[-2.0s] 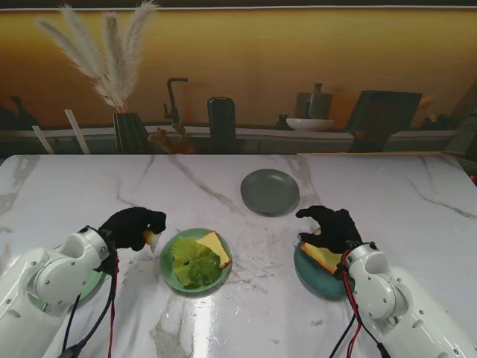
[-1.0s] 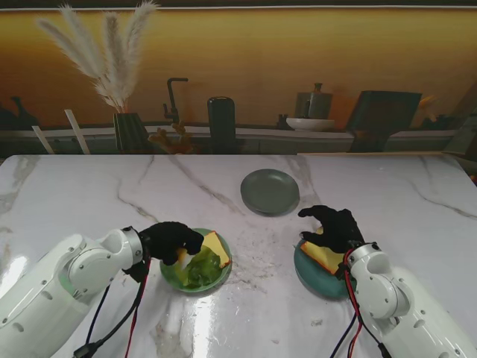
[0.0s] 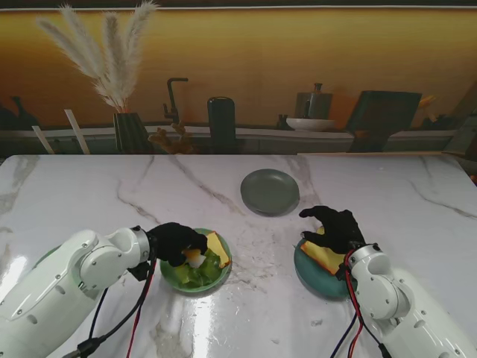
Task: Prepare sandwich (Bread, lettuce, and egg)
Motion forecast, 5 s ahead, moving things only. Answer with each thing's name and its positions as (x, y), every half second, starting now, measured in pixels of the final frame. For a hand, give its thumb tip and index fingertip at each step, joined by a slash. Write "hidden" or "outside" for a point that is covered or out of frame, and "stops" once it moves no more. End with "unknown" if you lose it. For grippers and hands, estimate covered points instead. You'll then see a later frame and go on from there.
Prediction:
left hand: (186, 259)/(203, 252) (187, 256)/(205, 244) (191, 241)/(201, 215) (185, 230)/(188, 201) (184, 227)/(186, 201) (184, 227)/(185, 202) (182, 227)/(184, 201) (181, 226)/(182, 202) (180, 226)/(181, 202) (178, 224)/(178, 202) (174, 222)/(174, 200)
right hand: (302, 234)/(300, 215) (302, 234)/(300, 215) (306, 235)/(304, 213) (333, 237)/(334, 211) (338, 240)/(346, 212) (335, 241)/(346, 215) (335, 240)/(345, 222) (338, 237)/(343, 221) (340, 234)/(340, 220) (338, 229)/(334, 218) (330, 221)/(326, 210)

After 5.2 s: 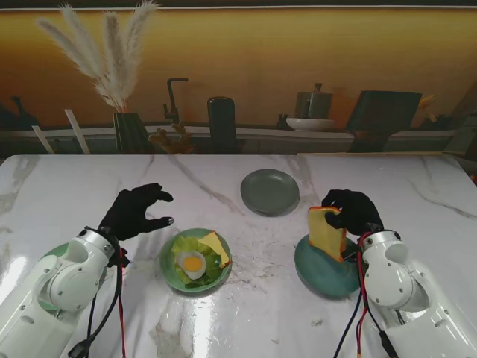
bread slice: (327, 233) (285, 230) (251, 235) (217, 240) (198, 241) (189, 241) (191, 245) (193, 247) stops
left hand: (173, 221)/(172, 199) (165, 217)/(164, 194) (161, 215)/(159, 193) (156, 213)/(154, 191) (153, 212)/(151, 190) (152, 211)/(149, 189) (152, 211)/(150, 189) (153, 211)/(151, 190) (154, 211)/(152, 190) (156, 212)/(155, 191) (163, 214)/(164, 193)
right hand: (326, 216)/(323, 206) (288, 213)/(288, 200) (255, 217)/(255, 204) (222, 221)/(222, 209) (204, 223)/(204, 211) (196, 223)/(197, 211) (199, 227)/(199, 215) (202, 228)/(199, 217) (202, 224)/(197, 214) (210, 216)/(206, 202) (234, 206)/(235, 185)

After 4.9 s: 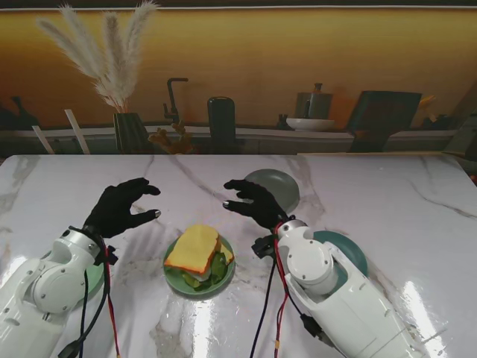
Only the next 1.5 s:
left hand: (160, 213)/(160, 192) (176, 217)/(180, 194) (187, 223)/(190, 201) (188, 227)/(191, 207)
right hand: (224, 204)/(224, 186) (276, 214)/(278, 181) (300, 230)/(306, 198) (299, 236)/(305, 206)

